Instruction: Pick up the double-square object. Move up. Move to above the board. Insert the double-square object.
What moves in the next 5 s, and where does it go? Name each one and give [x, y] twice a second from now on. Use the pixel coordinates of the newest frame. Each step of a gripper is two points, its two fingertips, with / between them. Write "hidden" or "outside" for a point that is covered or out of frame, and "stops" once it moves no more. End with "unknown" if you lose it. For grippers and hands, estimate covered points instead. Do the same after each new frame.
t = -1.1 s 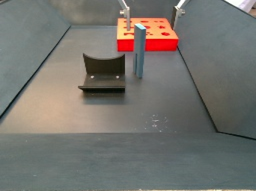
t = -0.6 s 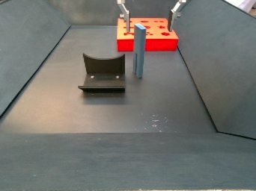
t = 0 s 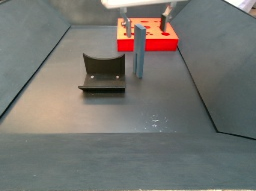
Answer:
blue double-square peg: [139, 50] [140, 50] [141, 50] [142, 48] [143, 37] [148, 24] [154, 10] [154, 4] hidden hidden hidden
gripper: [131, 35]/[161, 31] [134, 43]/[150, 39] [137, 43]/[149, 40] [137, 42]/[149, 39] [137, 28]/[149, 26] [145, 11]/[158, 10] outside outside outside outside outside

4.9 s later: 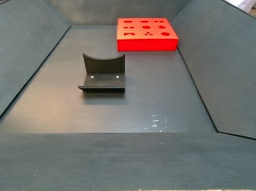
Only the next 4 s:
blue double-square peg: hidden hidden hidden [125, 3] [123, 4] [124, 6] [126, 7] [128, 8] [130, 9]
gripper: outside outside outside outside outside outside outside outside outside/[127, 2]

